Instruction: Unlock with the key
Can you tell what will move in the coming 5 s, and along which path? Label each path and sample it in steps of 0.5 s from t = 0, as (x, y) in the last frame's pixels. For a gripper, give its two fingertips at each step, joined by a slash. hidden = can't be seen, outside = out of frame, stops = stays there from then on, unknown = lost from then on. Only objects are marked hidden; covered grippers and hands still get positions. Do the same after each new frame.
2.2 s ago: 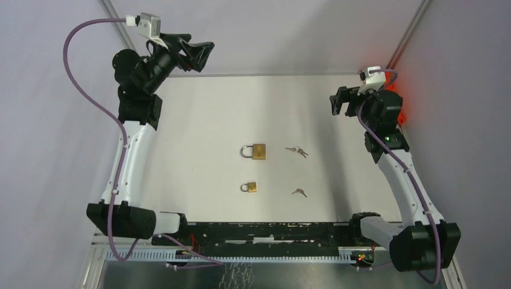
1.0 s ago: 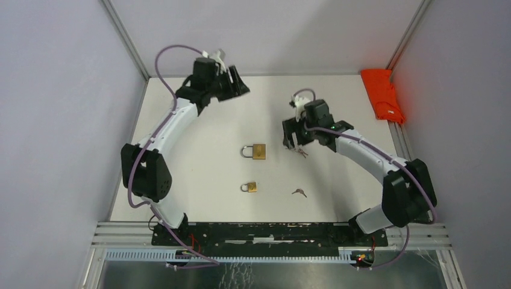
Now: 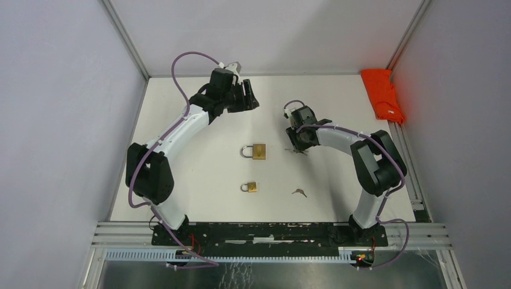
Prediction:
larger bunch of silver keys: (297, 151) (295, 152) (294, 153) (294, 153) (295, 142) (294, 126) (293, 121) (290, 116) (288, 110) (289, 112) (289, 118)
robot's left gripper: (245, 106)/(258, 105) (247, 107)/(259, 105) (247, 108)/(260, 106) (252, 111)/(262, 110) (270, 116)/(275, 117) (285, 117)/(287, 118) stops
robot's right gripper: (297, 149)/(304, 145) (296, 151)/(304, 147) (296, 154)/(304, 151) (297, 150)/(298, 149) (298, 140)/(298, 140) (297, 117)/(297, 117) (292, 114)/(292, 114) (288, 108)/(288, 108) (285, 102)/(285, 102) (293, 101)/(293, 101) (293, 113)/(293, 113)

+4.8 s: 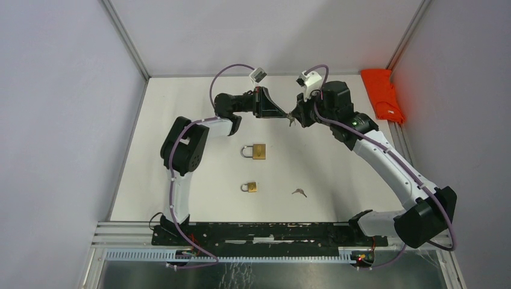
larger bunch of silver keys: (291, 119) (286, 117) (283, 114) (283, 112) (283, 112) (282, 112) (281, 111) (284, 104) (296, 98) (308, 108) (310, 117)
robot's left gripper: (287, 115)/(287, 115) (284, 113)/(284, 113) (282, 111)/(282, 111) (281, 108)/(281, 108) (281, 108)/(281, 108) (281, 108)/(281, 108) (281, 108)/(281, 108) (281, 108)/(280, 109) (266, 93)/(266, 93) (260, 113)/(267, 112) (244, 152)/(257, 152)
robot's right gripper: (292, 112)/(292, 112) (291, 116)/(302, 109) (292, 120)/(299, 115) (288, 116)/(291, 112) (285, 116)/(288, 113) (282, 109)/(284, 108) (282, 109)/(282, 109) (284, 103)/(284, 103) (300, 96)/(300, 96) (312, 106)/(312, 106) (312, 116)/(312, 116)

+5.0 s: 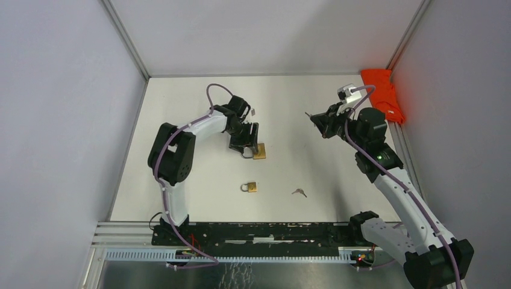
large brass padlock: (254, 152) (252, 152) (252, 152) (252, 152) (252, 152) (252, 151) (252, 143) (257, 132) (260, 142) (263, 146) (264, 144)
larger bunch of silver keys: (310, 117) (311, 120) (312, 121) (314, 122) (314, 122) (314, 121) (317, 120) (308, 123) (294, 133) (289, 145) (285, 148)
robot's left gripper: (244, 152)/(257, 152) (242, 141)/(259, 149) (238, 141)/(253, 153) (242, 144)/(255, 159) (249, 143)/(259, 158) (252, 146)/(261, 158) (250, 145)/(259, 157) (257, 120)/(266, 135) (262, 136)/(266, 153) (267, 140)/(266, 158) (268, 137)/(268, 155)
robot's right gripper: (312, 116)/(312, 116) (313, 118)/(313, 118) (315, 119)/(315, 119) (316, 121)/(316, 121) (317, 120)/(317, 120) (317, 119)/(317, 119) (317, 119)/(317, 119) (312, 120)/(312, 120) (297, 131)/(297, 131) (292, 141)/(292, 141) (287, 149)/(287, 149)

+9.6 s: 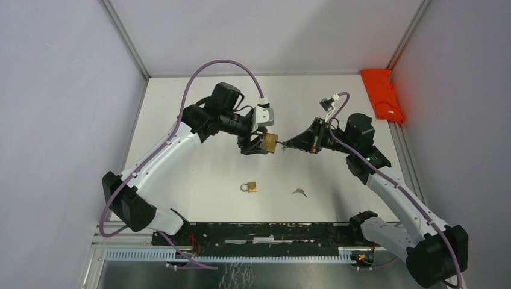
large brass padlock: (265, 141) (265, 140) (265, 138) (262, 140) (262, 137) (260, 134) (259, 134) (259, 136) (263, 141) (268, 149) (273, 157)
larger bunch of silver keys: (283, 144) (285, 147) (287, 149) (297, 146) (303, 145) stops
robot's left gripper: (268, 133)/(268, 151) (268, 130)/(268, 149) (268, 128)/(269, 147) (261, 142)/(266, 151) (266, 133)/(269, 139) (262, 136)/(267, 137) (259, 132)/(266, 133) (258, 135)/(265, 137) (264, 141)/(270, 142) (268, 149)/(278, 156) (267, 143)/(276, 143)
robot's right gripper: (287, 143)/(287, 143) (289, 145)/(289, 145) (290, 148)/(290, 148) (303, 143)/(303, 143) stops

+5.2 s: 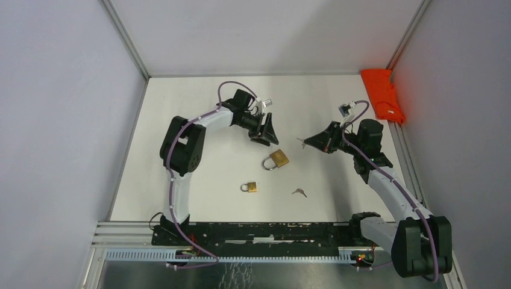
large brass padlock: (275, 160) (272, 158) (269, 155) (265, 152) (262, 149) (259, 146) (255, 143) (253, 141) (256, 142) (261, 142) (264, 139)
robot's left gripper: (270, 144)/(278, 143) (267, 146)/(276, 141) (264, 162)/(274, 158) (269, 168)/(273, 166) (271, 166)/(272, 166) (266, 156)/(266, 156) (240, 131)/(240, 131) (236, 145)/(251, 147) (246, 138)/(262, 135) (248, 148)/(265, 144) (259, 146)/(274, 139)

